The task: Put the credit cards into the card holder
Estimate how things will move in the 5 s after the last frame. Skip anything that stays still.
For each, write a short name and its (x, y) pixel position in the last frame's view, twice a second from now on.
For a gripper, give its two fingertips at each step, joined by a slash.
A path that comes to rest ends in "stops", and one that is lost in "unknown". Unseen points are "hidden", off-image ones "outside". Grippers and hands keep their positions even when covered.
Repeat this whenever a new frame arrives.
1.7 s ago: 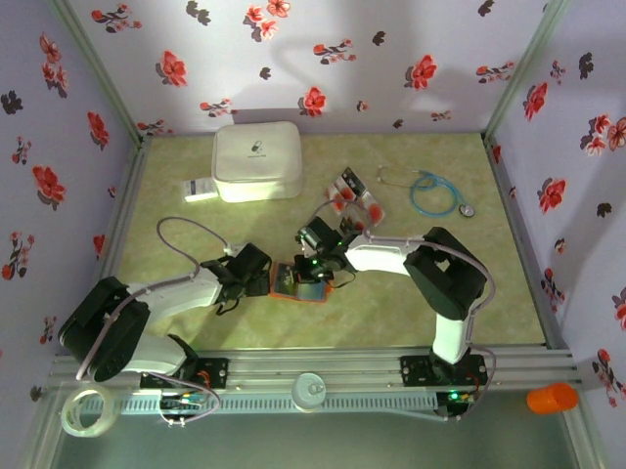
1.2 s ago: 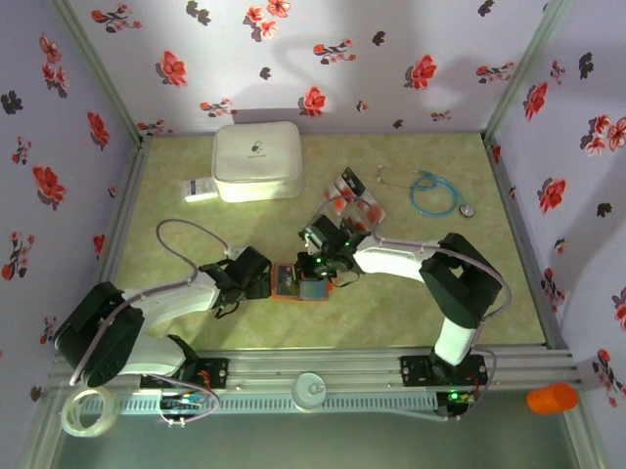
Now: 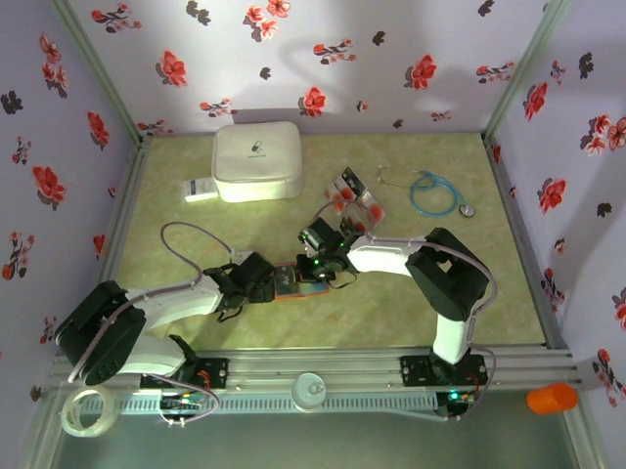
robot's left gripper: (231, 288)/(266, 286) (218, 286)/(253, 281) (224, 276)/(258, 272) (226, 277)/(260, 274) (227, 277)/(261, 274) (220, 272)/(255, 268) (221, 263)/(256, 258) (226, 262)/(261, 257) (230, 262)/(264, 258) (250, 264)/(285, 261) (265, 270)/(299, 270)
robot's right gripper: (298, 279)/(298, 279) (299, 278)/(300, 278) (296, 272)/(296, 271) (296, 276)/(296, 276) (292, 275)/(293, 275) (298, 261)/(300, 261) (318, 259)/(327, 259) (329, 264)/(337, 264) (340, 272)/(340, 272) (324, 257)/(325, 257) (316, 257)/(317, 257)

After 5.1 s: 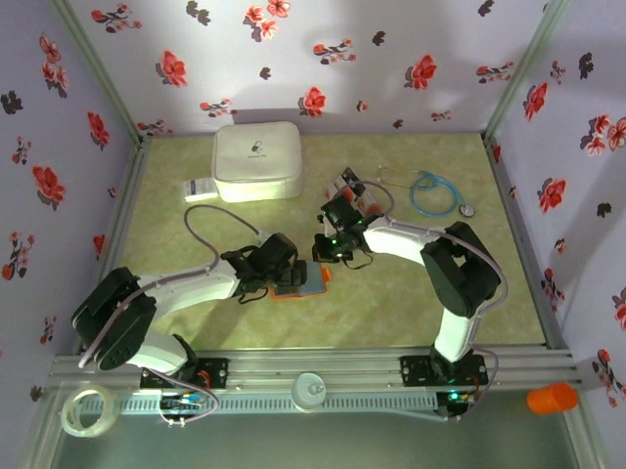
robot's left gripper: (266, 271)/(299, 271) (266, 273)/(300, 273) (265, 275)/(299, 275) (264, 278)/(296, 279) (264, 278)/(292, 279) (264, 278)/(292, 279) (264, 278)/(292, 279) (262, 270)/(296, 270) (234, 258)/(267, 251) (222, 259)/(254, 250) (220, 261)/(252, 250)
robot's right gripper: (316, 258)/(316, 258) (313, 262)/(313, 262) (306, 265)/(307, 265) (305, 265)/(306, 265) (303, 261)/(311, 262) (303, 264)/(311, 265) (301, 264)/(307, 265) (299, 265)/(306, 266) (288, 271)/(297, 273) (274, 265)/(284, 266) (273, 270)/(283, 272)

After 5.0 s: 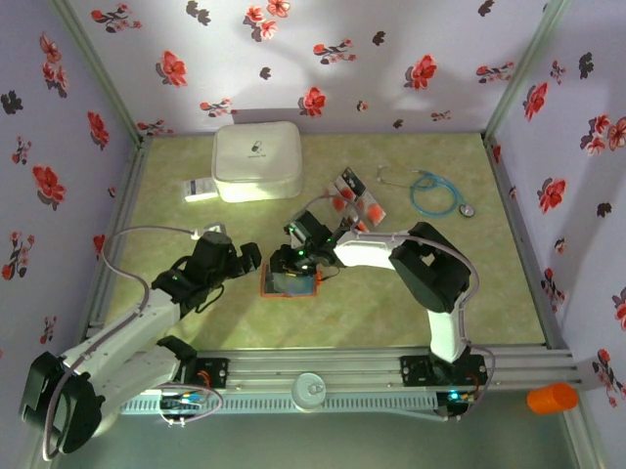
black credit card: (277, 278) (277, 278) (277, 278) (276, 278) (274, 278) (274, 278) (274, 278) (274, 278) (277, 277) (284, 276) (290, 275)
robot's left gripper: (220, 261)/(252, 250) (220, 261)/(252, 251) (220, 262)/(253, 252) (221, 263)/(253, 253) (221, 267)/(254, 257) (228, 271)/(260, 262) (234, 272)/(265, 263) (236, 272)/(267, 263) (236, 272)/(267, 263) (236, 272)/(267, 264) (240, 273)/(271, 266)
robot's right gripper: (273, 270)/(283, 271) (274, 267)/(284, 268) (283, 270)/(291, 272) (274, 270)/(281, 273) (271, 269)/(277, 271) (276, 272)/(276, 272) (276, 272)/(276, 273) (286, 269)/(290, 270) (318, 273)/(330, 273) (332, 270)/(332, 270) (333, 266)/(341, 266)

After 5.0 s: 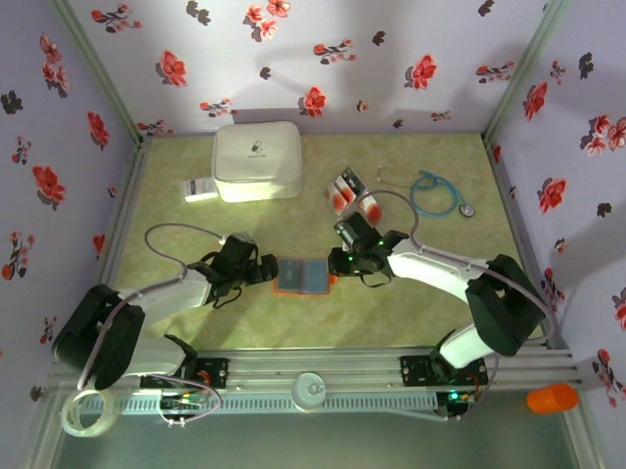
robot's right gripper: (333, 266)/(342, 266) (318, 263)/(319, 263) (305, 267)/(305, 267) (299, 267)/(300, 267) (296, 269)/(297, 269) (295, 269)/(296, 269) (296, 264)/(301, 265) (331, 228)/(342, 226) (350, 230)/(358, 227) stops

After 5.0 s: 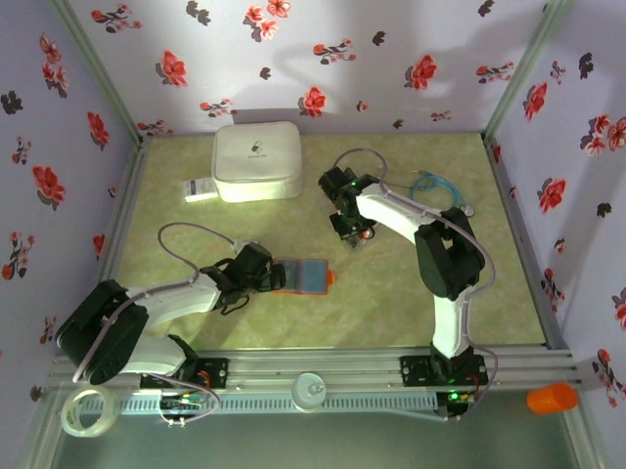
black credit card: (350, 231) (348, 230) (337, 232) (317, 239) (303, 253) (300, 263) (297, 264) (297, 260) (297, 257) (301, 256) (305, 257)
robot's right gripper: (352, 231)/(356, 230) (350, 231)/(350, 230) (344, 218)/(344, 218) (317, 240)/(318, 240) (307, 255)/(308, 255) (304, 263)/(305, 263) (305, 265)/(305, 264) (305, 265)/(305, 264) (304, 263)/(305, 262) (309, 258)/(310, 258) (312, 260)/(312, 261)

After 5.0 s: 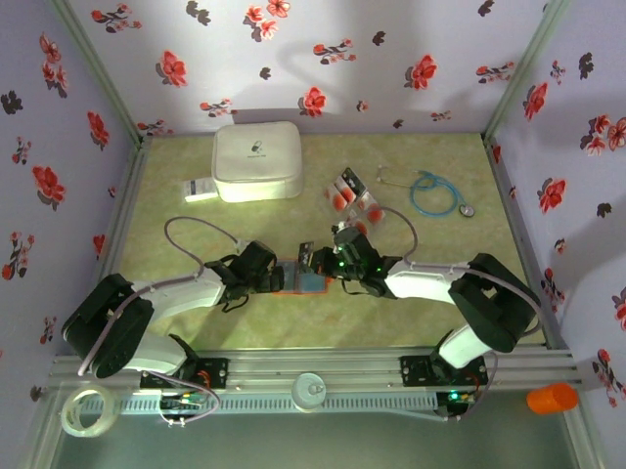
black credit card: (305, 257) (304, 258) (304, 261) (304, 264) (304, 266) (303, 269) (303, 271) (303, 274) stops
robot's right gripper: (312, 260)/(312, 260) (310, 261)/(311, 261) (311, 264)/(312, 264) (310, 265)/(311, 265) (311, 269)/(312, 269) (311, 273)/(311, 273) (310, 275)/(311, 275) (312, 277)/(312, 277) stops

